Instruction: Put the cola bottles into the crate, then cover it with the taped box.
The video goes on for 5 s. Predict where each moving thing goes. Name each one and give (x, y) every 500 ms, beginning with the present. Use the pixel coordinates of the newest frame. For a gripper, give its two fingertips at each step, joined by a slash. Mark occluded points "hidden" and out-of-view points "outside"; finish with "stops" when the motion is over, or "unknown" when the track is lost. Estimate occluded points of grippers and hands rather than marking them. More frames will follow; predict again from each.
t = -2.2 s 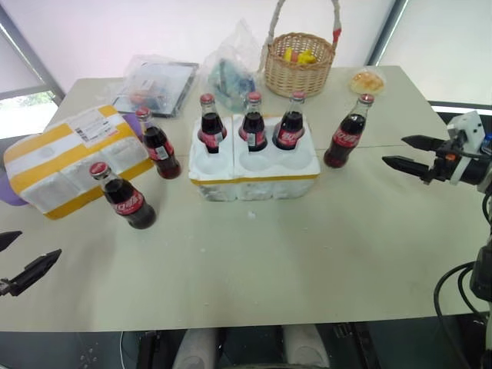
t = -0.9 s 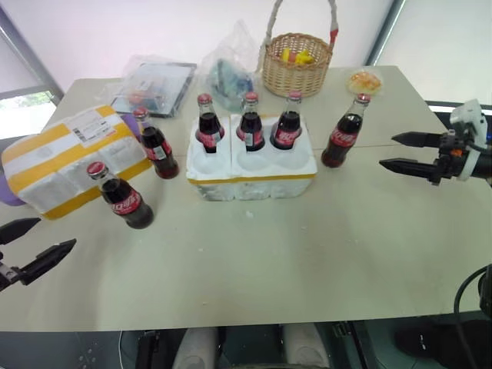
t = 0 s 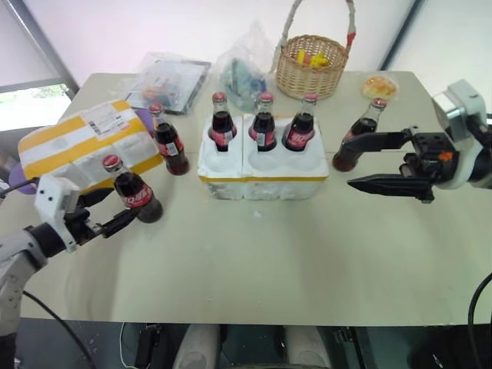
glass cola bottle: (135, 191) (137, 189) (148, 174) (210, 105) (266, 116) (276, 127) (267, 137) (265, 150) stops
left gripper: (115, 188)/(142, 208) (132, 181)/(156, 201) (154, 165)/(174, 186) (222, 102)/(239, 130) (276, 112)/(288, 132) (285, 122)/(296, 142) (278, 134)/(290, 156) (264, 134)/(279, 160) (205, 123)/(227, 149) (133, 141)/(164, 157) (146, 140)/(173, 154)
right gripper: (342, 145)/(347, 182) (338, 146)/(342, 183) (336, 149)/(338, 184) (338, 156)/(339, 189) (345, 157)/(343, 191) (346, 156)/(341, 189) (345, 155)/(338, 187) (341, 155)/(332, 187) (335, 156)/(327, 187) stops

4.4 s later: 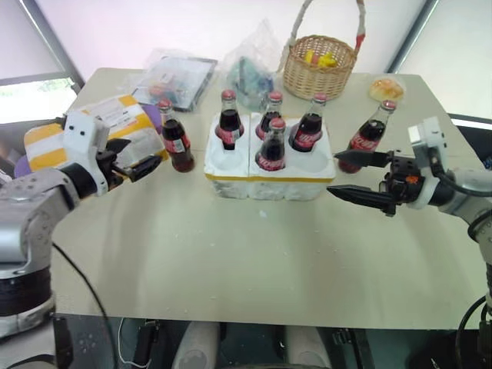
glass cola bottle: (175, 140) (174, 140) (173, 140) (167, 140) (180, 112) (194, 94) (212, 117) (210, 126) (220, 147) stops
left gripper: (131, 141)/(162, 158) (144, 140)/(172, 154) (158, 139)/(182, 150) (166, 137)/(186, 147) (186, 114)/(206, 131) (204, 99)/(224, 122) (218, 118)/(234, 134) (214, 125)/(229, 147) (225, 135)/(235, 161) (199, 120)/(216, 147) (198, 141)/(200, 181)
right gripper: (333, 156)/(326, 188) (333, 153)/(326, 185) (334, 151)/(326, 183) (334, 148)/(326, 181) (334, 143)/(326, 178) (334, 139)/(325, 175) (337, 138)/(326, 175) (334, 138)/(324, 175) (332, 138)/(321, 174) (332, 141)/(322, 177) (367, 148)/(351, 178)

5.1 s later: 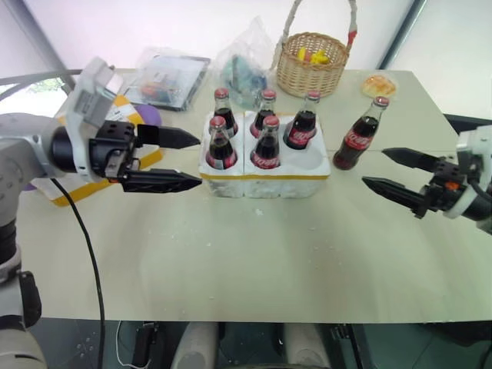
glass cola bottle: (358, 135) (358, 135) (358, 135) (358, 135) (357, 121) (355, 100) (331, 120) (315, 138) (306, 148) stops
left gripper: (201, 141)/(203, 181) (204, 144)/(208, 183) (207, 146)/(212, 184) (208, 146)/(216, 185) (209, 146)/(217, 185) (210, 148)/(219, 186) (209, 148)/(218, 186) (207, 149)/(216, 186) (187, 149)/(197, 184) (123, 158)/(132, 187) (59, 168)/(67, 190)
right gripper: (381, 151)/(361, 178) (375, 144)/(354, 165) (368, 138)/(347, 151) (362, 133)/(340, 141) (355, 121)/(334, 131) (347, 103)/(326, 119) (327, 117)/(307, 137) (316, 126)/(297, 148) (323, 130)/(301, 153) (330, 124)/(318, 157) (337, 119)/(334, 161)

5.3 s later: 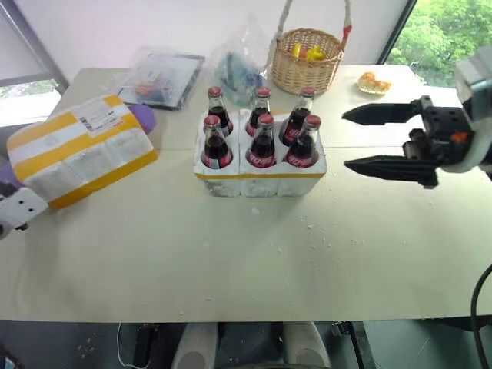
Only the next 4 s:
white foam box with yellow tape: (81, 151) (81, 151) (77, 144) (66, 105) (122, 52) (203, 52) (258, 84) (263, 105) (264, 121)
left gripper: (20, 173)/(28, 192) (23, 166)/(31, 184) (21, 168)/(27, 180) (0, 132)/(0, 145) (31, 65)/(34, 77) (107, 57)/(110, 69) (177, 81)/(178, 92) (186, 94)/(187, 109) (190, 103)/(191, 123)
right gripper: (341, 116)/(344, 163) (349, 112)/(353, 163) (349, 110)/(351, 161) (347, 112)/(345, 159) (367, 109)/(361, 149) (382, 113)/(372, 147) (377, 121)/(366, 152) (373, 120)/(361, 150) (367, 118)/(357, 148)

